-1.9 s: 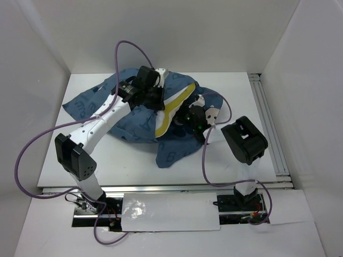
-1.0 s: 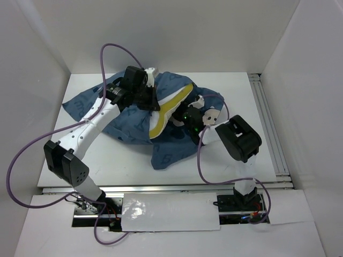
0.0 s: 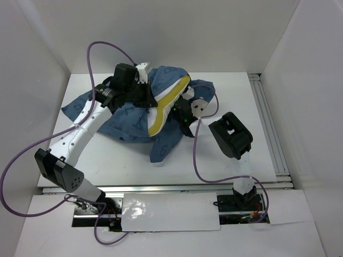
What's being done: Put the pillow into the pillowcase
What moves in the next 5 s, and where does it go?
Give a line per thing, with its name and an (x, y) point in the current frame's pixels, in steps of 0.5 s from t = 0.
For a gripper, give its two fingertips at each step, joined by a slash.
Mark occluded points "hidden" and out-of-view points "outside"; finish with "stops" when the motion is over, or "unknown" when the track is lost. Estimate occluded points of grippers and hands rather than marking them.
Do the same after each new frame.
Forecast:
blue cartoon pillowcase: (140, 109) (145, 113) (139, 116) (140, 116) (145, 111) (153, 114) (156, 118) (155, 113) (154, 119) stops
robot's left gripper: (157, 104)/(157, 104) (149, 104)/(149, 104) (153, 118)/(153, 118) (158, 117)/(158, 117) (168, 118)/(168, 118) (162, 119)/(178, 114) (137, 122)/(154, 117) (147, 132)/(147, 132) (128, 127)/(138, 124) (143, 133)/(159, 133) (148, 146)/(148, 146)
robot's right gripper: (163, 98)/(163, 98) (180, 115)/(180, 115) (196, 122)/(196, 122) (190, 129)/(190, 129) (180, 114)/(180, 114) (203, 112)/(203, 112) (207, 129)/(207, 129) (194, 99)/(194, 99) (188, 126)/(192, 125) (185, 121)/(195, 118) (177, 132)/(181, 131)

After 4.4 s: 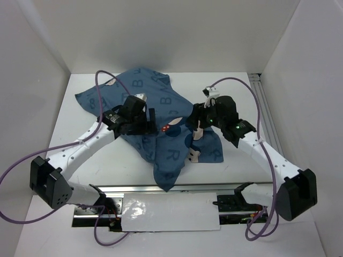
blue cartoon pillowcase: (154, 120) (153, 120) (147, 119) (136, 121) (125, 122) (124, 121) (123, 118) (126, 119) (127, 121) (128, 122) (156, 124)
robot's left gripper: (140, 131)/(156, 130) (148, 146)/(151, 146) (143, 135)/(143, 135) (135, 137)/(135, 137) (138, 140)/(138, 140) (129, 138)/(129, 138) (127, 142)/(127, 142) (126, 166)/(143, 165) (129, 129)/(148, 125) (119, 131)/(131, 126) (179, 127)/(179, 127)
robot's right gripper: (186, 120)/(196, 118) (178, 129)/(187, 126) (164, 130)/(164, 130) (168, 118)/(168, 118) (152, 142)/(152, 142) (149, 145)/(151, 142) (144, 127)/(148, 126) (167, 105)/(179, 107) (171, 122)/(186, 121) (185, 137)/(201, 137) (198, 128)/(214, 131)

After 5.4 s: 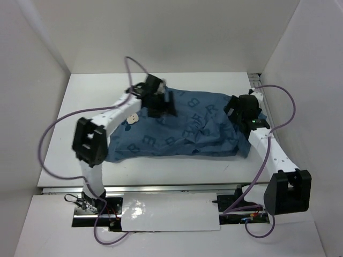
blue cartoon pillowcase: (182, 126) (181, 125) (181, 125) (182, 125) (189, 124) (190, 120) (168, 106) (164, 106) stops
robot's left gripper: (161, 117)/(176, 115) (102, 152)/(115, 140) (111, 152)/(118, 145) (118, 144)/(118, 144) (111, 138)/(111, 138) (115, 136)/(115, 136) (98, 128)/(98, 128) (91, 129)/(91, 129) stops
robot's right gripper: (226, 112)/(242, 120) (244, 120)/(260, 132) (232, 119)/(250, 127) (199, 118)/(217, 117) (201, 122)/(201, 122) (221, 122)/(221, 122) (183, 98)/(184, 98) (216, 85)/(233, 90) (230, 120)/(245, 128) (222, 123)/(237, 130) (223, 123)/(230, 126)

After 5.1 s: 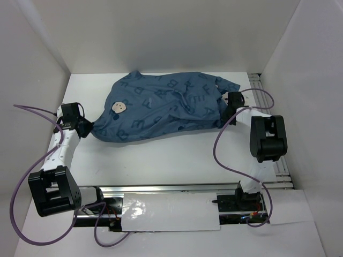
blue cartoon pillowcase: (162, 105) (168, 96) (169, 95) (171, 112) (172, 129) (173, 137) (173, 137) (173, 137) (175, 137) (179, 137) (180, 137)
robot's left gripper: (91, 128)/(91, 128) (88, 112)/(88, 112) (32, 49)/(32, 49) (30, 65)/(30, 65) (89, 102)/(101, 93) (82, 89)/(95, 78) (106, 112)/(122, 105) (118, 131)/(134, 125) (117, 135)/(133, 128) (107, 127)/(122, 118) (102, 126)/(118, 116)
robot's right gripper: (225, 123)/(225, 123) (237, 100)/(237, 100) (320, 49)/(320, 49) (335, 48)/(335, 48) (240, 79)/(256, 82) (233, 70)/(252, 76) (219, 115)/(236, 121) (219, 129)/(234, 138) (246, 135)/(259, 147) (271, 131)/(284, 145) (251, 116)/(268, 126)

